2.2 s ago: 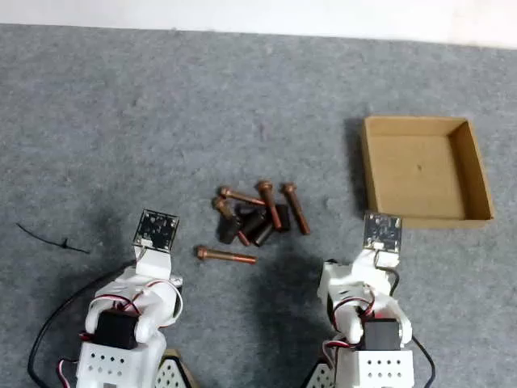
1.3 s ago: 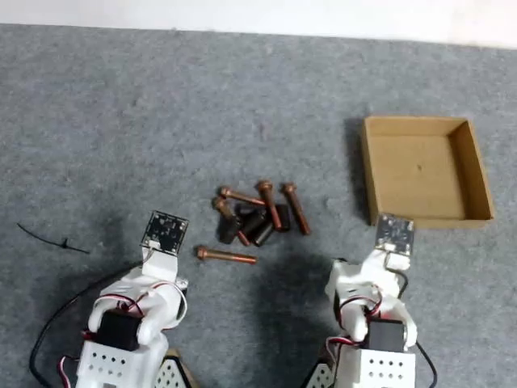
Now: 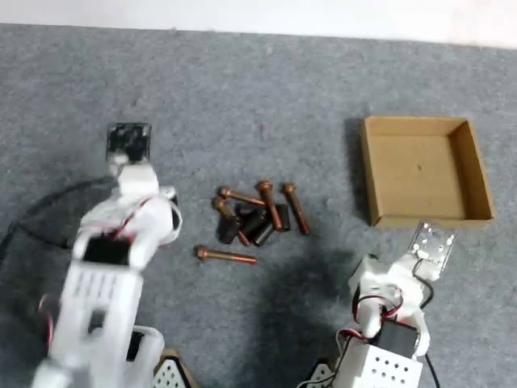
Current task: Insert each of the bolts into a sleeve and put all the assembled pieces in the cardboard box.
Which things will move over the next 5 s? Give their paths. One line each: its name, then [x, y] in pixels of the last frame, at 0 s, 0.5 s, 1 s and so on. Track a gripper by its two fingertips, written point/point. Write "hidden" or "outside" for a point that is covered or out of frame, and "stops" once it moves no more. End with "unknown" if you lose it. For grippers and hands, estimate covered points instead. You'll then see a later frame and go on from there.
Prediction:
copper bolt: [296, 208] [296, 208] [296, 208] [296, 208] [296, 208] [298, 209] [301, 213] [283, 225] hidden hidden [280, 241]
copper bolt: [270, 204] [270, 204] [270, 204] [270, 204] [270, 204] [270, 204] [270, 204] hidden hidden hidden [284, 193]
left gripper: [144, 198]/[153, 198] [147, 211]/[156, 210] stops
right gripper: [368, 256]/[376, 258] [337, 235]/[344, 235] [299, 209]/[310, 207] [289, 206]/[307, 202] [290, 208]/[306, 204] [292, 208]/[304, 205] [294, 210]/[305, 207] [275, 223]/[287, 218] [263, 229]/[280, 222] [270, 226]/[291, 217] [282, 221]/[302, 213]

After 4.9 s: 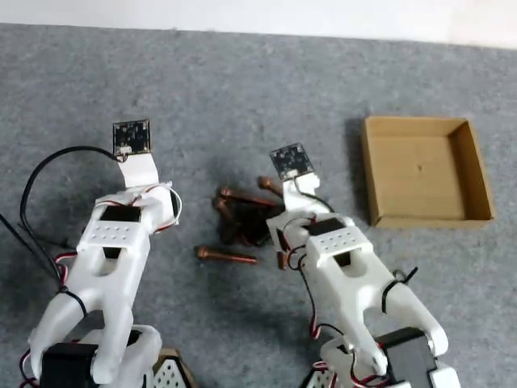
left gripper: [149, 212]/[158, 211] [149, 212]/[158, 211] [149, 212]/[158, 211] [149, 212]/[158, 211] [149, 212]/[158, 211] [149, 212]/[158, 211] [168, 216]/[177, 216] [194, 223]/[205, 223] [191, 232]/[211, 227] [194, 246]/[222, 236] [195, 251]/[223, 240]
right gripper: [280, 221]/[301, 213] [287, 217]/[308, 211] [293, 215]/[311, 210] [294, 214]/[310, 210] [295, 212]/[311, 208] [293, 208]/[309, 205] [292, 206]/[308, 203] [293, 205]/[309, 202] [299, 202]/[315, 200] stops

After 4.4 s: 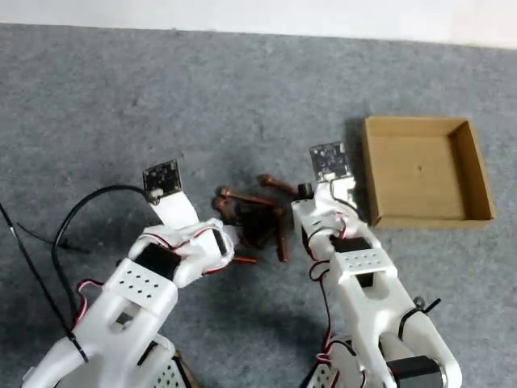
copper bolt: [225, 255] [225, 255] [225, 255] [226, 255] [226, 254] [226, 253] [226, 252] [218, 256] [213, 259] [194, 245] [171, 233]
black sleeve: [306, 196] [306, 196] [306, 196] [306, 196] [306, 196] [306, 196] [306, 196] [306, 196] [306, 196] [306, 196] [294, 198]
left gripper: [194, 245]/[221, 235] [194, 250]/[223, 240] [195, 254]/[224, 244] [196, 257]/[225, 246] [198, 255]/[225, 243] [199, 254]/[225, 241] [201, 253]/[225, 240] [203, 252]/[219, 244] [204, 251]/[216, 247] [182, 237]/[192, 231] [156, 226]/[165, 218]
right gripper: [299, 202]/[315, 200] [299, 202]/[315, 200] [299, 202]/[315, 200] [299, 202]/[315, 200] [299, 202]/[315, 200] [299, 202]/[315, 200] [299, 202]/[315, 200] [299, 202]/[315, 200] [299, 202]/[315, 200] [299, 202]/[315, 200] [286, 204]/[302, 200]

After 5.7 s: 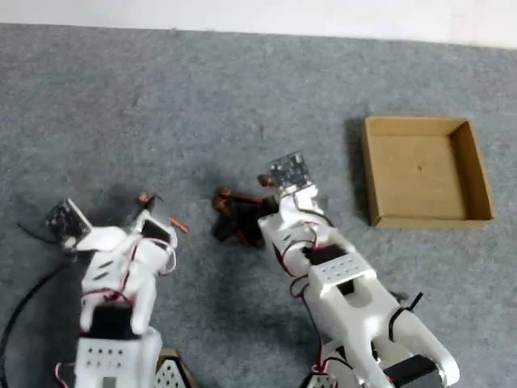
copper bolt: [162, 213] [161, 209] [159, 204] [158, 199] [158, 199] [158, 199] [158, 199] [158, 199] [157, 196] [153, 183] [173, 186]
black sleeve: [272, 207] [270, 202] [268, 197] [266, 192] [266, 194] [272, 202] [290, 195] [296, 184] [291, 176] [254, 209] [253, 213]
left gripper: [149, 209]/[157, 198] [148, 203]/[156, 193] [146, 198]/[155, 187] [145, 193]/[153, 182] [145, 193]/[153, 182] [145, 193]/[153, 182] [145, 193]/[153, 182] [145, 193]/[153, 182] [144, 191]/[153, 180] [138, 179]/[148, 168] [157, 179]/[168, 169]
right gripper: [265, 211]/[280, 205] [263, 206]/[278, 200] [260, 201]/[276, 195] [258, 196]/[274, 190] [258, 198]/[274, 192] [264, 204]/[280, 200] [281, 196]/[299, 194] [286, 185]/[306, 183] [281, 177]/[302, 173] [244, 211]/[263, 203] [243, 216]/[262, 206]

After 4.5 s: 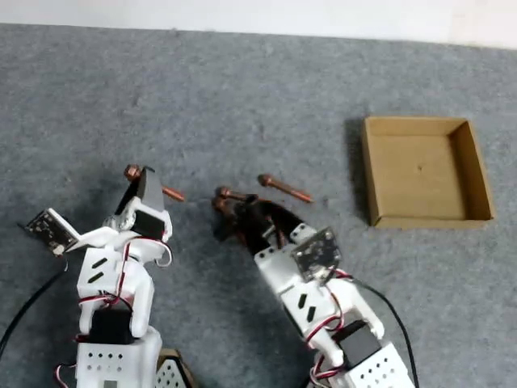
copper bolt: [153, 183] [173, 186] [193, 188] [212, 190] [206, 192] [212, 192] [214, 192] [217, 195] [226, 202] [242, 216] [248, 226]
black sleeve: [254, 209] [253, 213] [251, 217] [250, 221] [249, 220] [250, 219] [248, 222] stops
left gripper: [138, 179]/[148, 168] [157, 179]/[168, 169] [176, 180]/[189, 170] [195, 181]/[209, 171] [189, 183]/[202, 173] [195, 183]/[209, 173] [197, 183]/[210, 173] [201, 187]/[214, 178] [210, 193]/[223, 186] [219, 201]/[234, 192] [190, 189]/[210, 170]
right gripper: [244, 211]/[263, 203] [243, 216]/[262, 206] [242, 220]/[260, 210] [241, 225]/[258, 213] [240, 224]/[258, 213] [241, 223]/[258, 212] [239, 226]/[257, 215] stops

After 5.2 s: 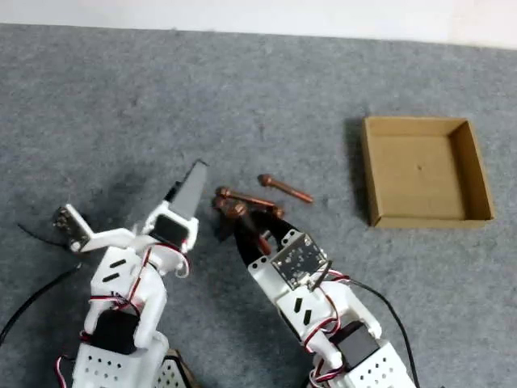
copper bolt: [250, 230] [286, 205] [336, 182] [388, 171] [377, 182] [336, 187] [328, 173] [325, 167] [325, 167] hidden hidden
black sleeve: [247, 224] [284, 202] [333, 181] [386, 173] [372, 183] [325, 190] [317, 178] [314, 174] [314, 174] hidden hidden
left gripper: [179, 183]/[200, 162] [180, 178]/[192, 168] [180, 175]/[187, 171] stops
right gripper: [239, 226]/[257, 216] [275, 199]/[293, 193] [325, 175]/[344, 174] [377, 167]/[396, 170] [396, 173]/[415, 181] [392, 176]/[413, 185] [364, 177]/[389, 178] [327, 183]/[349, 186] [314, 184]/[332, 194] [306, 167]/[325, 183] [308, 164]/[325, 181]

